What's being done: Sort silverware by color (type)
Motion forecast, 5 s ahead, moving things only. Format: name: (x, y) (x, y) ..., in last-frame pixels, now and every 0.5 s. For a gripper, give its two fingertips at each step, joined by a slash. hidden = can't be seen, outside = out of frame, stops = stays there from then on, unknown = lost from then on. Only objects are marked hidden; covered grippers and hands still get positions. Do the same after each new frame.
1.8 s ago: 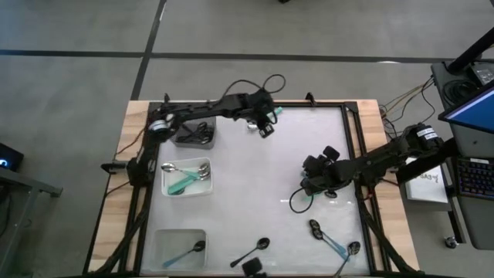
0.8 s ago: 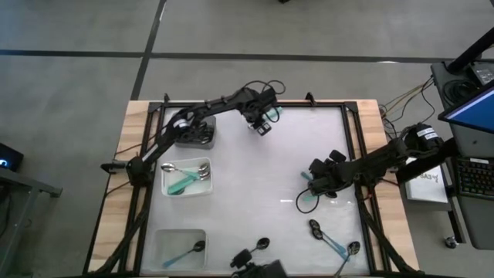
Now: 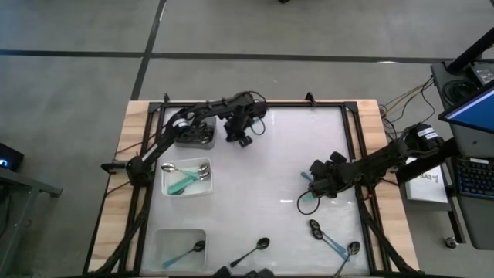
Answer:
teal-handled silver spoon: (249, 125) (244, 126) stops
robot's left gripper: (230, 139)/(232, 142) (236, 140)/(238, 143) (241, 126)/(243, 128) (236, 124)/(239, 126) (234, 131)/(237, 133) (233, 135)/(233, 135) (242, 138)/(242, 138) (243, 137)/(243, 138) (237, 129)/(239, 133) (235, 131)/(237, 135) (234, 134)/(235, 134)

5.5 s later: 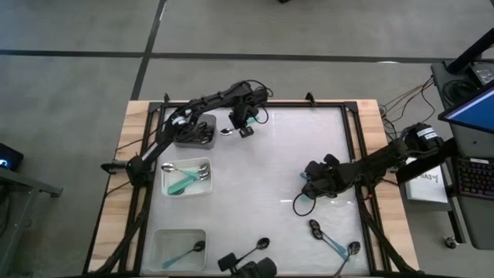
teal-handled silver spoon: (239, 126) (248, 141) (237, 159) (196, 176) (188, 180) stops
robot's left gripper: (235, 129)/(235, 129) (242, 142)/(242, 142) (234, 159)/(234, 160) (190, 175)/(190, 175) (180, 176)/(182, 178) (211, 176)/(213, 180) (237, 205)/(238, 210) (244, 220)/(245, 225) (250, 237)/(251, 242) (252, 243)/(254, 248) (252, 256)/(254, 261)

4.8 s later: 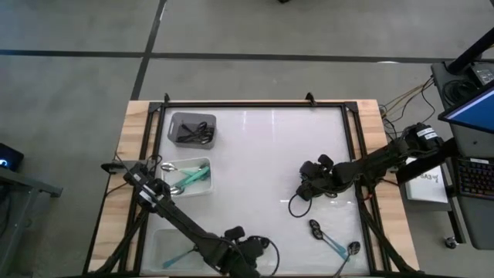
black spoon: (251, 252) (251, 252) (251, 252) (251, 252) (251, 252) (252, 251) (259, 251) (261, 250) (250, 239) (235, 216) (225, 186)
robot's left gripper: (253, 253)/(255, 259) (248, 259)/(250, 264) (246, 256)/(248, 262) (244, 253)/(246, 259) (244, 250)/(246, 255) (245, 249)/(245, 249) (253, 251)/(253, 251) (257, 248)/(257, 248) (247, 238)/(247, 238) (233, 217)/(233, 217) (223, 187)/(223, 187)

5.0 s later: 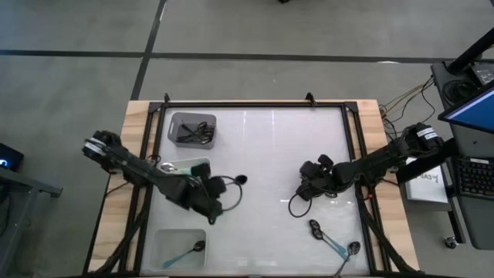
black spoon: (225, 186) (209, 157) (191, 125) (191, 128) (193, 132) hidden hidden (194, 132) stops
robot's left gripper: (223, 187)/(223, 187) (204, 159)/(204, 159) (190, 128)/(190, 128) (187, 129)/(187, 129) (191, 130)/(192, 131) (221, 142)/(221, 143) (233, 158)/(233, 159) (237, 167)/(237, 168) stops
robot's right gripper: (301, 177)/(305, 172) (300, 177)/(304, 172) (300, 178)/(304, 172) (299, 178)/(303, 172) (299, 178)/(303, 172) (299, 178)/(303, 172) (299, 178)/(303, 172) (299, 178)/(303, 172) (299, 185)/(302, 180) (314, 200)/(316, 193) (318, 198)/(317, 191)

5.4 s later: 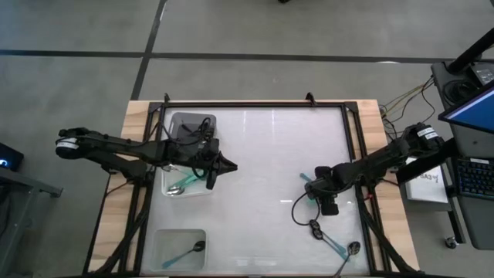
teal-handled silver spoon: (326, 192) (330, 194) (325, 192) (300, 158) (283, 134) (270, 129) (260, 131) (253, 135) (246, 141) (234, 149) (221, 158)
robot's left gripper: (238, 167)/(238, 168) (238, 167)/(238, 168) (239, 162)/(239, 163) (259, 168)/(259, 169) (265, 160)/(266, 162) (263, 157)/(264, 160) (256, 136)/(260, 142) (249, 128)/(254, 133) (250, 129)/(254, 132) (250, 135)/(251, 135) (224, 161)/(224, 161)
robot's right gripper: (321, 199)/(319, 192) (318, 197)/(318, 194) (314, 196)/(314, 194) (291, 159)/(292, 156) (274, 129)/(275, 127) (264, 123)/(265, 121) (250, 125)/(251, 123) (244, 129)/(244, 127) (241, 133)/(242, 130) (251, 136)/(255, 128) (278, 139)/(282, 130)

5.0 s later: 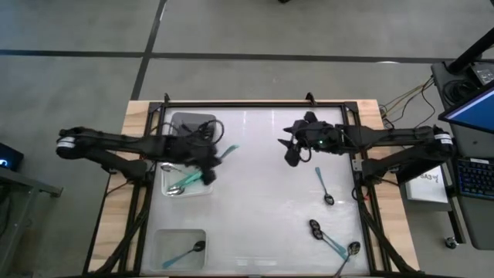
teal-handled silver spoon: (221, 158) (202, 170) (192, 175) stops
blue-handled dark spoon: (324, 187) (324, 187) (324, 187) (324, 187) (324, 187) (323, 187) (314, 184) (286, 169) (270, 161) (265, 161) (262, 161)
robot's left gripper: (224, 161)/(224, 161) (184, 178)/(184, 178) (184, 178)/(186, 181) (210, 180)/(210, 183) (213, 180)/(214, 182) (214, 178)/(214, 181) (219, 175)/(220, 178) (234, 163)/(235, 166) (251, 158)/(253, 161) (252, 157)/(254, 161) (250, 153)/(254, 159)
robot's right gripper: (278, 139)/(282, 130) (291, 156)/(296, 149) (311, 173)/(316, 165) (325, 178)/(331, 172) (323, 187)/(330, 182) (323, 189)/(327, 186) (318, 188)/(318, 188) (284, 165)/(284, 165) (267, 159)/(267, 159) (258, 157)/(258, 156) (257, 155)/(257, 155)

